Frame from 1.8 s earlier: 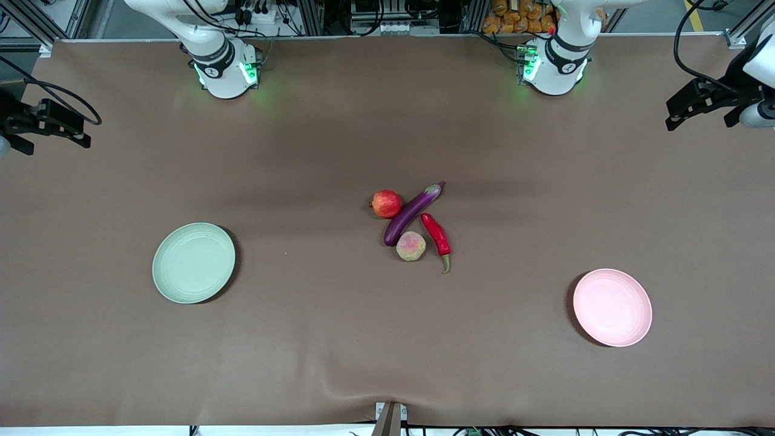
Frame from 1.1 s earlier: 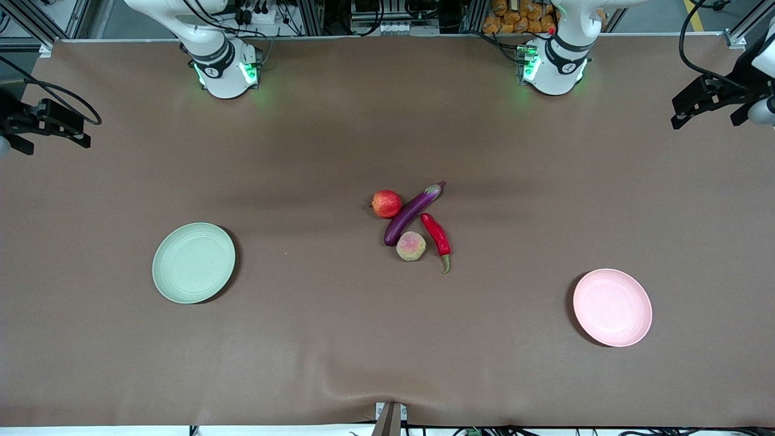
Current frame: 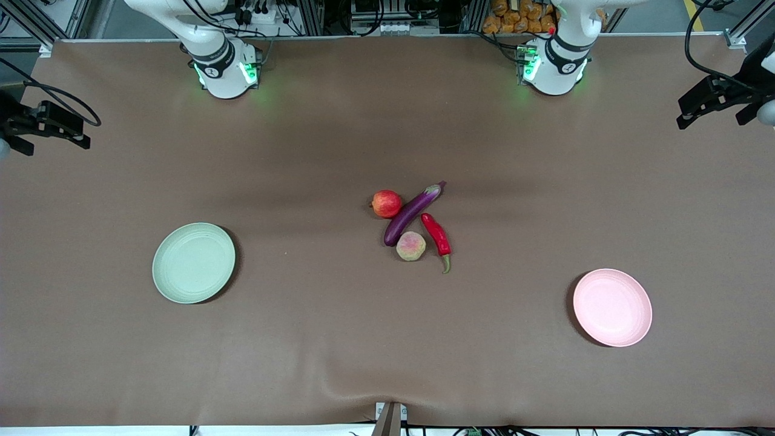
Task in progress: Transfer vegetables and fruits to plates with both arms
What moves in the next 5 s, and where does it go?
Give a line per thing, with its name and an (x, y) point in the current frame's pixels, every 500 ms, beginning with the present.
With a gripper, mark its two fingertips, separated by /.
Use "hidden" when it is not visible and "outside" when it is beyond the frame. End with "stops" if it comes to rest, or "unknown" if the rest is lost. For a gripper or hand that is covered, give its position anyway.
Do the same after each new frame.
red chili pepper: (437, 239) (437, 239) (437, 239) (437, 239) (437, 239) (437, 239) (437, 239) (485, 250) (570, 268) (607, 283) (620, 296)
robot's left gripper: (681, 126)/(735, 122) (674, 126)/(728, 122) (627, 158)/(674, 156) (518, 217)/(555, 208) (453, 246)/(483, 233) (435, 250)/(459, 238) (437, 248)/(451, 241) (477, 261)/(488, 257) (577, 281)/(588, 277) (619, 300)/(631, 297) (631, 311)/(641, 307)
robot's right gripper: (36, 150)/(88, 144) (39, 154)/(91, 148) (39, 157)/(90, 151) (39, 157)/(90, 151) (47, 163)/(97, 157) (77, 189)/(121, 183) (109, 190)/(148, 185) (160, 179)/(197, 181) (248, 177)/(285, 186) (340, 184)/(372, 197) (373, 194)/(401, 207)

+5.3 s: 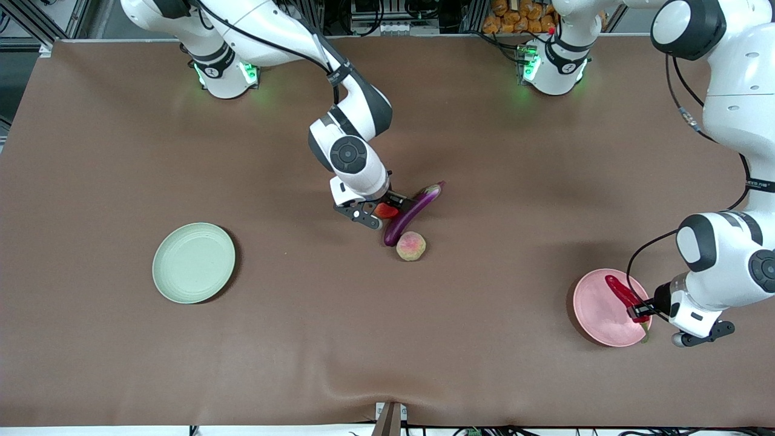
red pomegranate: (386, 203) (386, 203) (371, 206) (316, 216) (242, 235) (226, 241) (210, 247) (197, 252) hidden (197, 245) (198, 245)
purple eggplant: (412, 212) (412, 212) (412, 212) (412, 212) (412, 212) (411, 212) (410, 213) (409, 214) (427, 228) (519, 262) (607, 285)
robot's left gripper: (631, 315)/(641, 311) (622, 315)/(650, 306) (552, 286)/(583, 275) (479, 249)/(509, 246) (405, 200)/(434, 209) (404, 198)/(428, 211) (402, 196)/(423, 208) (408, 202)/(418, 208) (409, 205)/(421, 209) (510, 245)/(523, 245) (605, 274)/(616, 269)
robot's right gripper: (372, 194)/(400, 207) (372, 197)/(399, 208) (362, 196)/(388, 208) (305, 204)/(333, 220) (200, 238)/(231, 249) (164, 252)/(192, 254) (166, 250)/(196, 251) (182, 252)/(212, 253) (230, 244)/(262, 255) (310, 228)/(338, 245) (375, 230)/(401, 248)

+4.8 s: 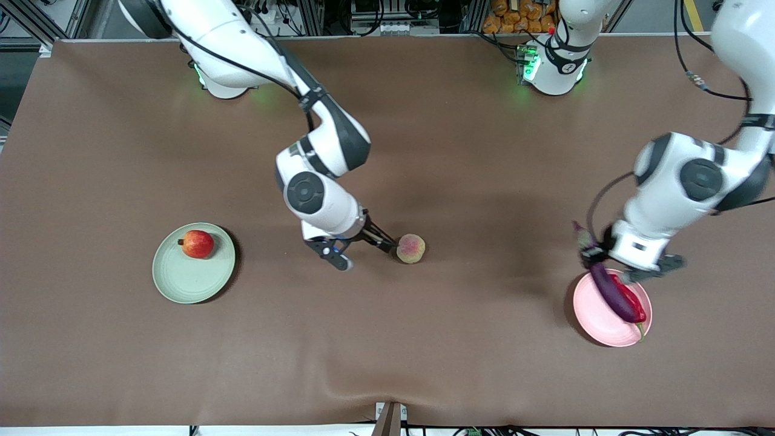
purple eggplant: (608, 282) (604, 290) (601, 297) (597, 305) stops
pale pink-green peach: (411, 246) (394, 251) (378, 256) (362, 261) (237, 283) (197, 283) stops
robot's left gripper: (588, 266)/(600, 262) (593, 286)/(604, 281) (595, 289)/(605, 284) (588, 292)/(608, 284) (627, 288)/(668, 284) (658, 256)/(702, 247) (665, 209)/(713, 199) (656, 184)/(708, 174) (666, 170)/(717, 161) (662, 161)/(712, 153) (660, 155)/(710, 147)
robot's right gripper: (361, 227)/(387, 246) (392, 236)/(417, 254) (407, 237)/(426, 251) (357, 247)/(376, 263) (239, 272)/(262, 284) (193, 272)/(216, 280) (184, 270)/(211, 281) (162, 274)/(192, 283) (49, 244)/(99, 237) (18, 192)/(75, 185) (32, 161)/(86, 153)

